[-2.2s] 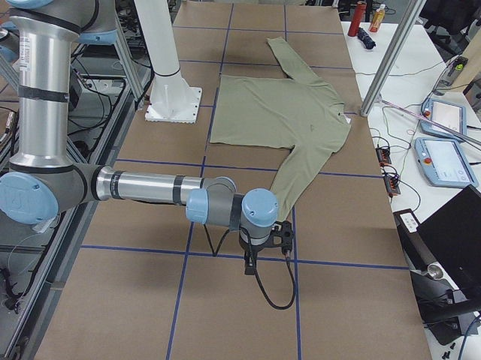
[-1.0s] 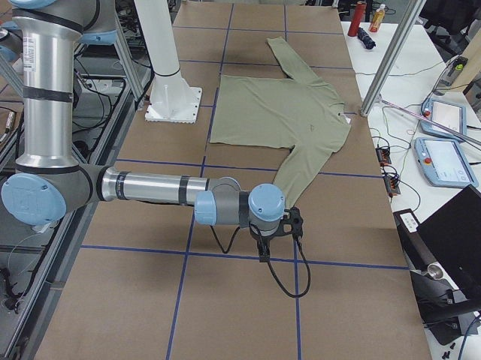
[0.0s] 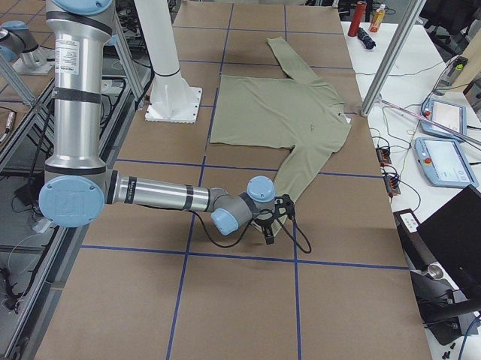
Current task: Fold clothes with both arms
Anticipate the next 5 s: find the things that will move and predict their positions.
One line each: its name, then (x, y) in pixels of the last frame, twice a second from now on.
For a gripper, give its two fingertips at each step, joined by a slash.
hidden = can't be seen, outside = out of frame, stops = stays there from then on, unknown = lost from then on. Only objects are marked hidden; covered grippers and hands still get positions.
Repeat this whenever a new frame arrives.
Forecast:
robot's right gripper: (263, 219)/(269, 240) (263, 219)/(269, 239) (264, 220)/(270, 240) (264, 224)/(268, 238) (265, 222)/(268, 233) (270, 217)/(271, 218) (278, 201)/(278, 202) (297, 152)/(297, 153) (308, 98)/(308, 99) (299, 78)/(299, 78) (293, 74)/(293, 74)

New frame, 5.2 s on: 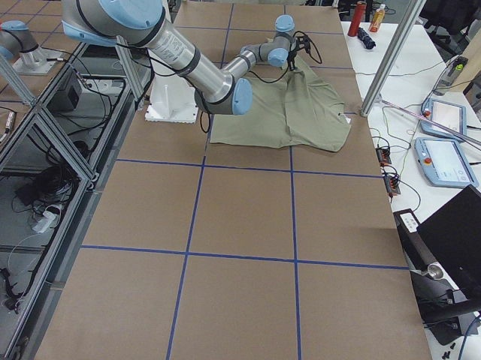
robot's left gripper: outside outside outside/(282, 0) (285, 11)/(284, 17) (279, 27)/(281, 33) (276, 31)/(278, 38) (274, 34)/(276, 41) stops
robot's right gripper: (292, 70)/(292, 70) (283, 63)/(285, 70) (284, 60)/(286, 74) (290, 76)/(291, 88) (299, 101)/(302, 114) (298, 120)/(303, 135) stops

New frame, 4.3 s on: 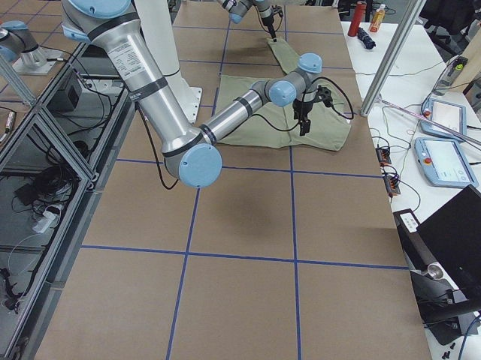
robot's left gripper: (272, 35)/(275, 42) (273, 36)/(275, 42) (273, 37)/(275, 42) (273, 37)/(275, 42) (273, 37)/(275, 42) (274, 40)/(275, 42) (274, 41)/(275, 42) (277, 42)/(277, 43) (294, 47)/(294, 48) (312, 48)/(312, 48) (307, 71)/(308, 71)
robot's right gripper: (296, 120)/(302, 135) (296, 120)/(301, 135) (295, 120)/(300, 135) (295, 120)/(301, 135) (295, 120)/(301, 135) (296, 119)/(301, 135) (296, 119)/(302, 135) (295, 123)/(300, 139) (285, 136)/(289, 152) (275, 150)/(278, 168) (275, 153)/(277, 171)

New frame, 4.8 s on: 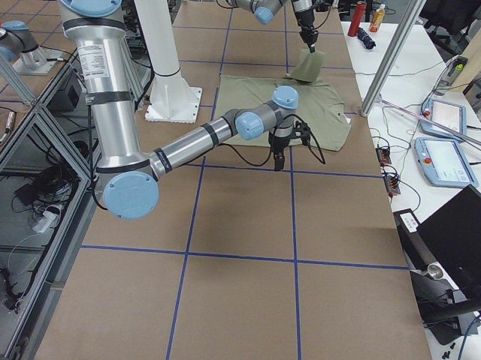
robot's left gripper: (310, 59)/(310, 59) (307, 85)/(307, 85) (296, 103)/(297, 103) (281, 114)/(287, 117) (283, 100)/(290, 104) (280, 79)/(284, 85) (269, 59)/(270, 66) (264, 53)/(264, 59) stops
robot's right gripper: (274, 153)/(277, 171) (275, 155)/(278, 172) (276, 155)/(278, 172) (277, 152)/(280, 170) (276, 143)/(278, 161) (262, 129)/(261, 146) (238, 123)/(237, 139) (223, 127)/(222, 141) (219, 132)/(218, 146) (216, 133)/(214, 146) (215, 135)/(214, 146)

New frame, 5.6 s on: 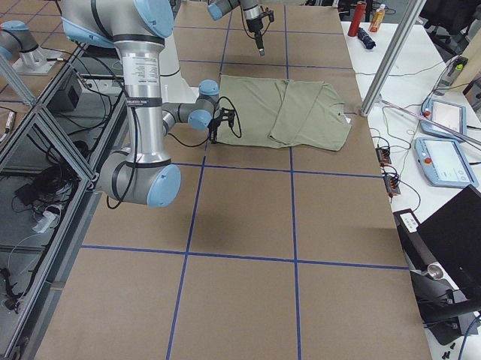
olive green long-sleeve shirt: (280, 113) (280, 113) (281, 113) (281, 112) (281, 112) (281, 112) (281, 112) (282, 112) (276, 112) (266, 112) (256, 112)
robot's left gripper: (263, 50)/(263, 56) (262, 52)/(263, 57) (250, 61)/(252, 67) (233, 69)/(235, 76) (228, 71)/(230, 79) (225, 73)/(227, 81) (226, 76)/(227, 81) (226, 78)/(226, 78) (224, 70)/(224, 71) (207, 63)/(207, 63) (200, 58)/(200, 58)
robot's right gripper: (215, 140)/(215, 143) (213, 139)/(213, 139) (216, 130)/(216, 130) (219, 126)/(219, 126) (219, 126)/(219, 126) (219, 125)/(219, 126) (221, 126)/(221, 126) (222, 125)/(222, 125) (217, 118)/(217, 119) (196, 107)/(196, 108) (191, 107)/(191, 107)

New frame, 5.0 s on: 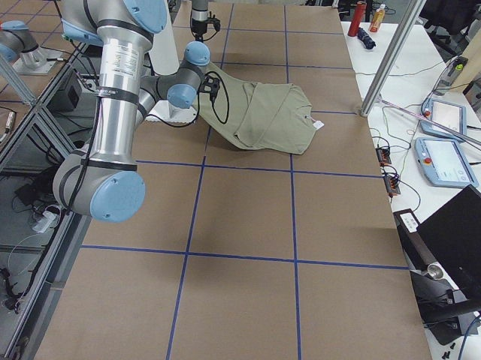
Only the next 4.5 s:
olive green long-sleeve shirt: (256, 112) (263, 114) (270, 116) (273, 116) (276, 116) stops
robot's left gripper: (199, 58)/(199, 58) (219, 56)/(219, 56) (249, 55)/(249, 55) (277, 57)/(277, 58) (288, 72)/(288, 72) (290, 76)/(290, 76) stops
robot's right gripper: (189, 106)/(189, 106) (216, 118)/(216, 118) (248, 122)/(248, 122) (273, 123)/(273, 123) (288, 130)/(288, 131) (296, 133)/(296, 134) (298, 136)/(298, 137) (301, 138)/(301, 139) (301, 137)/(300, 137) (301, 133)/(299, 139)

